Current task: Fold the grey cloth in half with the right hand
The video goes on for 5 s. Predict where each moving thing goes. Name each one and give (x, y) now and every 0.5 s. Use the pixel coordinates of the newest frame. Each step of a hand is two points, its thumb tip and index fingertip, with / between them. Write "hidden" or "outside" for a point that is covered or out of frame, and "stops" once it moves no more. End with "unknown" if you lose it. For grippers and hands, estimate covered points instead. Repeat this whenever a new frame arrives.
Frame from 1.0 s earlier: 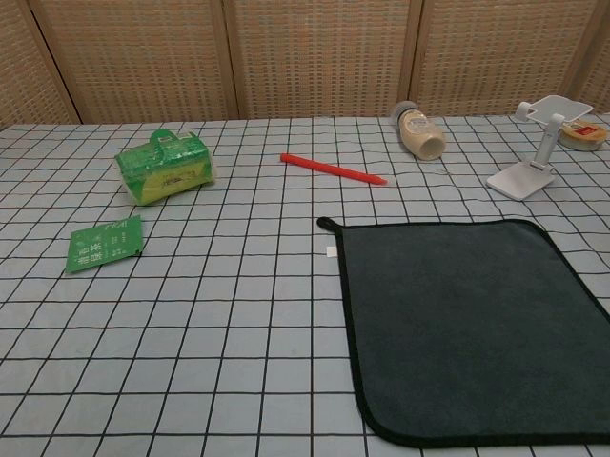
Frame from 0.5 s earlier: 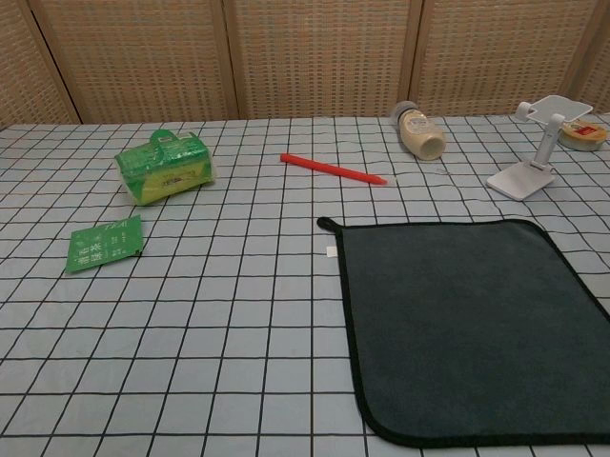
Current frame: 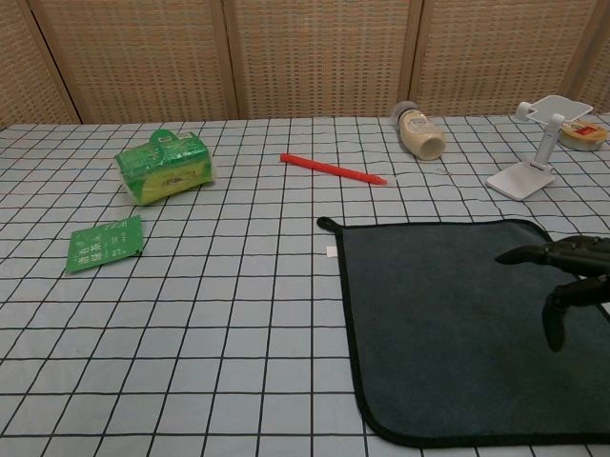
grey cloth with yellow underside: (481, 329) (481, 329) (481, 329) (481, 329) (480, 327) (478, 317) (472, 294) (459, 275) (457, 267) (458, 261) (460, 258)
five-fingered robot hand: (608, 396)/(556, 349) (552, 436)/(506, 396) (547, 442)/(509, 408) (543, 450)/(506, 418) (528, 420)/(506, 406) (499, 365)/(491, 360) (458, 283)/(451, 277) (429, 246)/(423, 239) (422, 231)/(416, 224) (424, 219)/(419, 211) (428, 214)/(423, 208)

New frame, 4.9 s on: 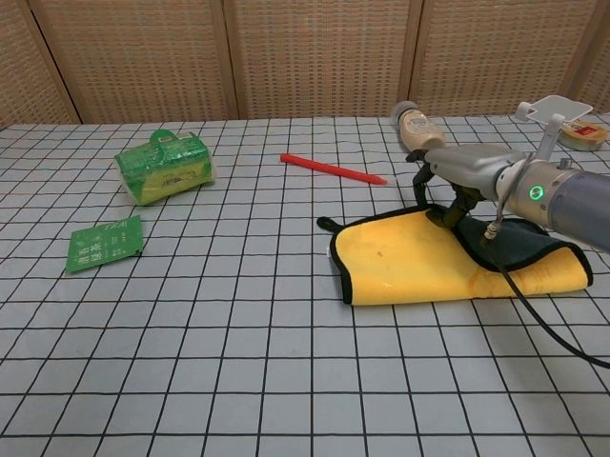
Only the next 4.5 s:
five-fingered robot hand: (427, 213)/(422, 207) (431, 219)/(422, 200) (435, 226)/(404, 141) (501, 270)/(476, 233) (523, 270)/(503, 245) (523, 269)/(508, 256) (516, 248)/(510, 242) (529, 221)/(525, 210) (543, 228)/(527, 188) (546, 224)/(527, 136)

